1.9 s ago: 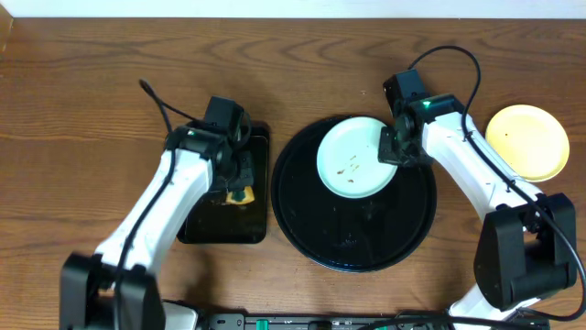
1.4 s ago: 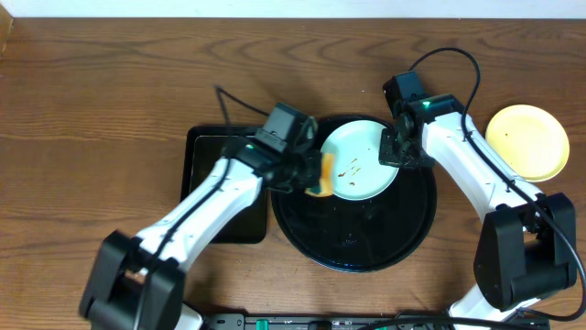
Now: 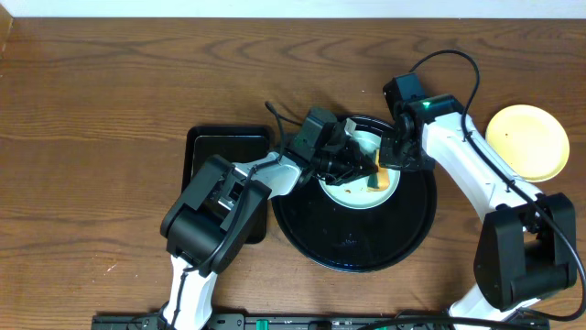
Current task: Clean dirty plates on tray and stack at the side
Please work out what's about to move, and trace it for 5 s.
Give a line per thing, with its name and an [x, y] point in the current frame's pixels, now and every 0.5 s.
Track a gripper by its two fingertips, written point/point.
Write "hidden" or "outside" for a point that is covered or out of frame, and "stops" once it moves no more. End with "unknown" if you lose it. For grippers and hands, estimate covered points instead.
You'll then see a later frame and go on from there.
pale green plate: [359, 170] [355, 171] [352, 173] [349, 174] [347, 173] [346, 172] [345, 172] [345, 172] [342, 173] stops
yellow and green sponge: [378, 176] [369, 179] [360, 182] [351, 184] [340, 181] [330, 179] [359, 171] [345, 165] [329, 162] [313, 168] [289, 171]
robot's left gripper: [376, 169]/[378, 168] [353, 185]/[354, 185] [352, 185]/[353, 184] [348, 187]/[349, 187] [325, 197]/[327, 197] [324, 180]/[325, 180] [354, 169]/[355, 169] [356, 167]/[358, 167] [317, 157]/[318, 157] [305, 165]/[307, 165] [287, 156]/[289, 156]
robot's right gripper: [399, 164]/[399, 164] [400, 166]/[400, 166] [381, 184]/[394, 187] [383, 185]/[383, 185] [383, 185]/[383, 185] [382, 185]/[382, 185] [382, 185]/[382, 185] [382, 185]/[382, 185] [382, 184]/[382, 184] [378, 184]/[378, 184] [377, 181]/[377, 181]

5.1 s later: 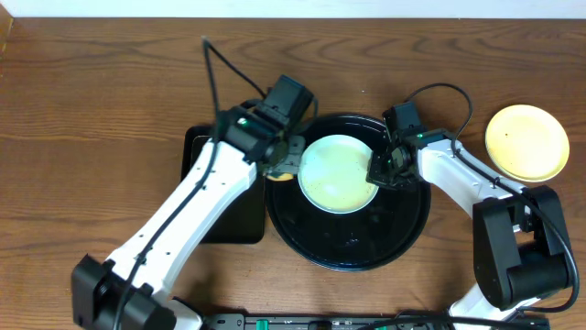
pale green plate: [339, 174] [347, 170] [347, 170] [347, 170] [346, 170] [344, 166] [341, 157] [349, 168] [382, 147] [409, 155] [434, 164]
yellow and green sponge: [281, 169] [249, 166] [247, 167] stops
robot's left gripper: [275, 155]/[276, 155] [243, 151]/[246, 152] [242, 153]/[245, 153] [241, 154]/[244, 155] [241, 154]/[244, 155] [241, 154]/[244, 155] [241, 154]/[244, 155] [241, 154]/[244, 155] [243, 151]/[246, 152] [244, 157]/[246, 158] [246, 156]/[248, 157]
robot's right gripper: [377, 179]/[377, 179] [398, 153]/[398, 153] [370, 158]/[400, 176] [377, 184]/[396, 206] [379, 184]/[389, 198] [369, 180]/[375, 187] [366, 182]/[366, 182] [385, 181]/[385, 181] [425, 143]/[425, 143] [442, 137]/[442, 137] [445, 106]/[445, 106]

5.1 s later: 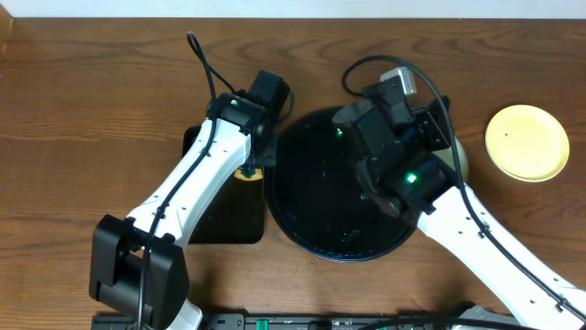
pale green plate: [439, 165] [459, 188] [474, 207] [474, 207] [473, 206] [468, 201] [468, 195] [470, 189] [473, 188] [478, 199] [485, 187]
yellow plate: [527, 143] [527, 143] [527, 143] [527, 143] [527, 143] [527, 143] [527, 143] [527, 143] [528, 143] [532, 139] [543, 130]
robot's right gripper: [445, 100]/[445, 100] [432, 122]/[432, 122] [463, 158]/[494, 178] [465, 218]/[486, 242] [471, 225]/[484, 246] [474, 241]/[475, 241] [478, 235]/[478, 235] [488, 207]/[488, 207] [514, 208]/[514, 208] [506, 210]/[516, 231] [500, 225]/[500, 225]

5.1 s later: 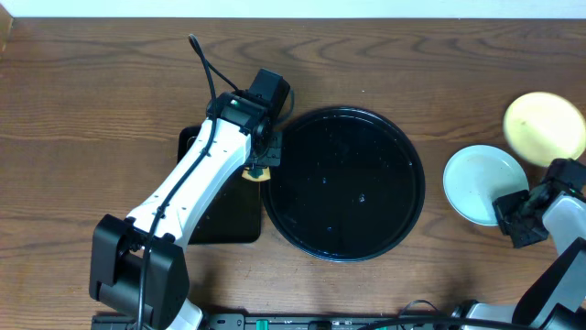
pale green plate: [486, 185] [487, 181] [494, 166] [522, 152] [531, 152] [519, 159] [509, 167] [508, 168] [505, 163] [487, 155] [513, 137]
yellow plate: [545, 129] [562, 116] stops
robot's right gripper: [501, 223]/[501, 223] [503, 223]/[503, 223] [527, 193]/[527, 193] [552, 185]/[552, 185] outside outside [520, 151]/[536, 175] [497, 172]/[513, 202] [508, 198]/[510, 204] [509, 192]/[509, 192] [548, 158]/[548, 158]

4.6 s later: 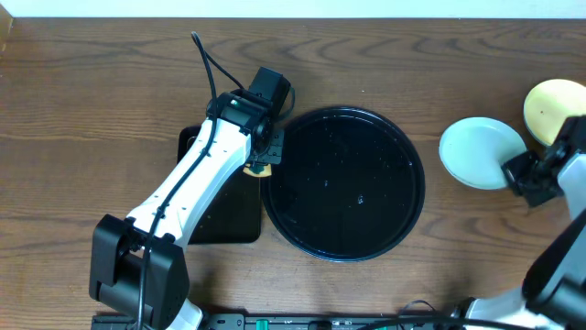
pale green plate: [483, 153] [525, 131] [555, 148] [560, 171] [562, 181] stops
robot's right gripper: [509, 183]/[509, 183] [558, 160]/[558, 160] outside outside [572, 168]/[581, 197] [537, 181]/[548, 210] [549, 198]/[562, 233] [553, 210]/[558, 240] [552, 214]/[555, 240] [562, 210]/[564, 231] [555, 214]/[557, 231]

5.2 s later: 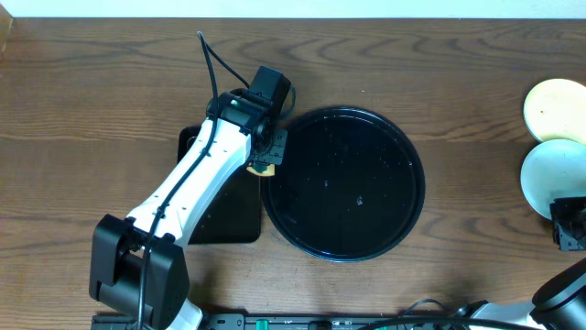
pale green plate: [562, 181] [561, 178] [552, 175] [552, 162] [571, 147] [584, 143] [572, 143] [561, 116] stops
yellow and green sponge: [261, 168] [261, 169] [260, 169] [260, 169] [260, 169] [260, 169] [260, 168] [261, 167] [257, 169] [231, 173] [211, 182]
robot's left gripper: [261, 151]/[263, 152] [261, 152]/[263, 153] [260, 153]/[263, 153] [260, 153]/[263, 153] [260, 153]/[263, 153] [260, 153]/[263, 153] [261, 153]/[263, 153] [262, 151]/[264, 151] [263, 153]/[264, 154] [223, 161]/[224, 161] [204, 168]/[205, 168]
robot's right gripper: [558, 212]/[560, 228] [562, 213]/[563, 222] [557, 215]/[557, 215] [555, 209]/[555, 209] outside outside outside outside [583, 110]/outside [524, 70]/[539, 84] [427, 91]/[445, 98]

